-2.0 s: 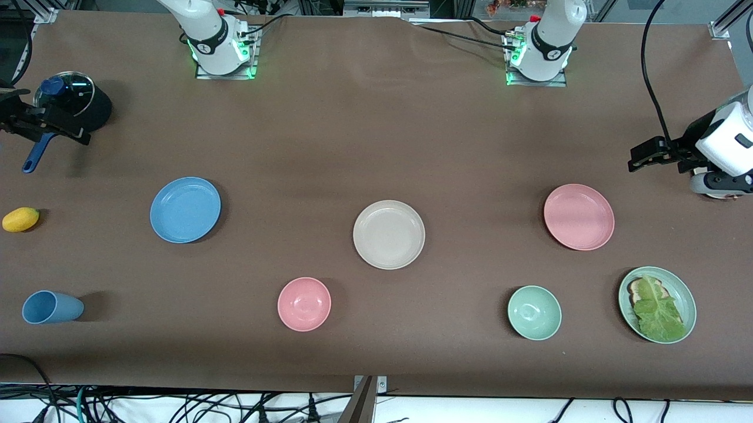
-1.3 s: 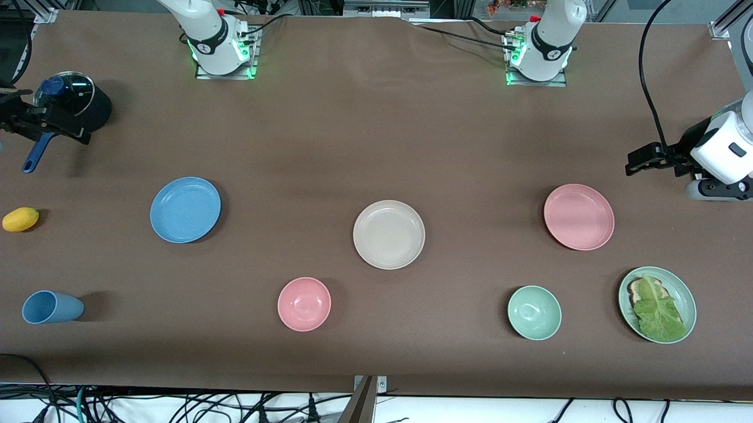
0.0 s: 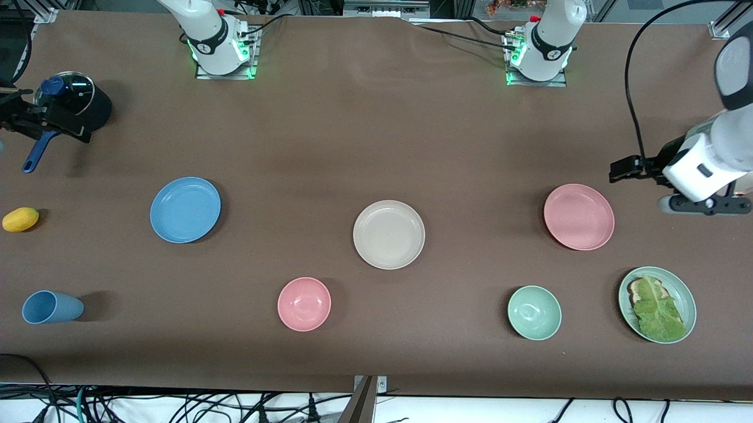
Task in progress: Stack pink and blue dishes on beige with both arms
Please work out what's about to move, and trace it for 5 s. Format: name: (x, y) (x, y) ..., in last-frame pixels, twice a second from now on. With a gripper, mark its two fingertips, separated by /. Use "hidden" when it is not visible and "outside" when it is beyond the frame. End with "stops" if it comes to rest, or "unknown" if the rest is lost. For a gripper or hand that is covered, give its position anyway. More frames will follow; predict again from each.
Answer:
pink plate: (579, 216) (579, 216) (579, 216) (579, 216) (579, 216) (579, 216) (577, 216) (575, 218) (576, 218) (552, 217) (500, 219)
robot's left gripper: (613, 177)/(656, 179) (597, 193)/(635, 193) (592, 218)/(623, 217) (601, 219)/(628, 222) (602, 220)/(627, 227) (597, 222)/(619, 229) (598, 224)/(611, 228) (605, 225)/(606, 225) (605, 223)/(607, 224) (594, 220)/(596, 221) (534, 218)/(536, 218)

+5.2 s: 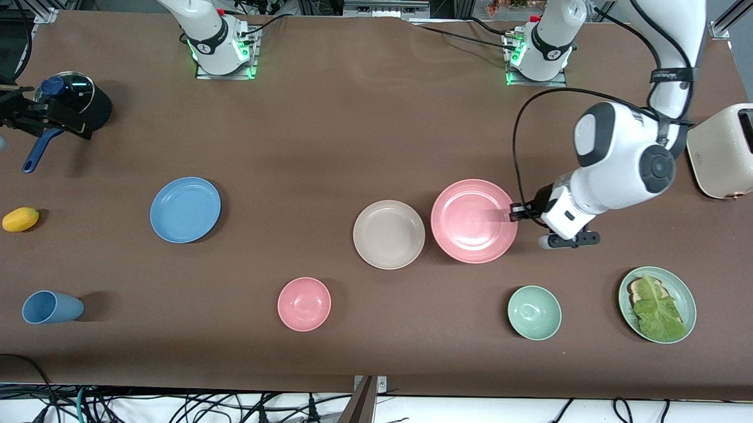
pink plate: (474, 221) (427, 224) (403, 221) (387, 220) (386, 222) (389, 227) stops
robot's left gripper: (510, 217)/(511, 217) (462, 215)/(463, 215) (429, 209)/(431, 209) (418, 210)/(420, 209) (414, 209)/(415, 209) (423, 218)/(425, 218) (420, 227)/(435, 222) (451, 228)/(484, 224) (513, 220)/(551, 221) (560, 212)/(598, 219) (626, 206)/(667, 216)

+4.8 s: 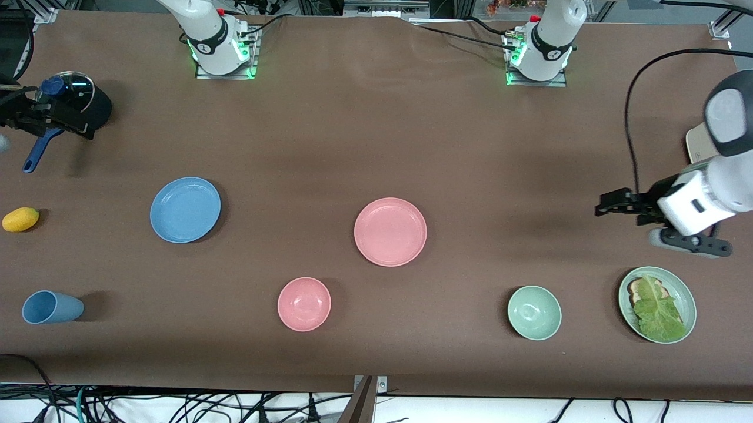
blue plate: (185, 209) (185, 209) (185, 209) (185, 209) (184, 212) (183, 214) (210, 217) (255, 221) (300, 224) (335, 227) (365, 230)
robot's left gripper: (598, 211)/(636, 220) (629, 198)/(671, 209) (628, 182)/(672, 190) (642, 152)/(689, 160) (638, 146)/(683, 153) (630, 140)/(676, 142) (639, 137)/(685, 140) (638, 131)/(684, 135) stops
robot's right gripper: (46, 133)/(90, 136) (69, 147)/(110, 151) (99, 190)/(132, 194) (123, 198)/(147, 198) (140, 203)/(156, 204) (151, 209)/(159, 210) (156, 213)/(157, 213) (168, 218)/(169, 218) (247, 218)/(249, 218) (323, 224)/(325, 224) (351, 220)/(352, 221)

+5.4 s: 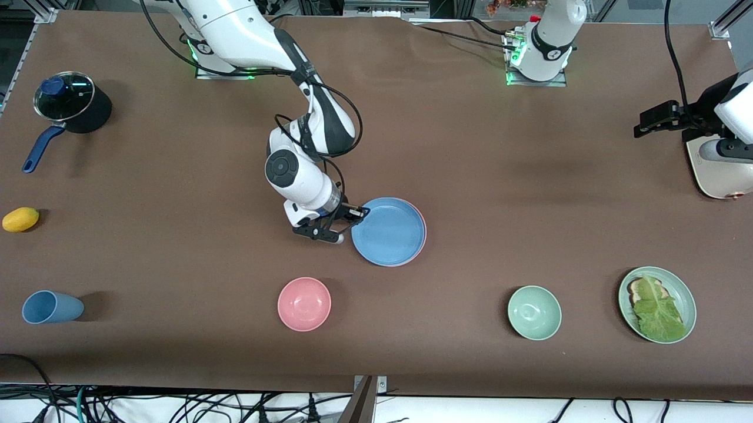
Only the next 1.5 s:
robot's right gripper: (350, 221)/(355, 222) (310, 221)/(338, 226) (212, 219)/(249, 221) (115, 185)/(157, 188)

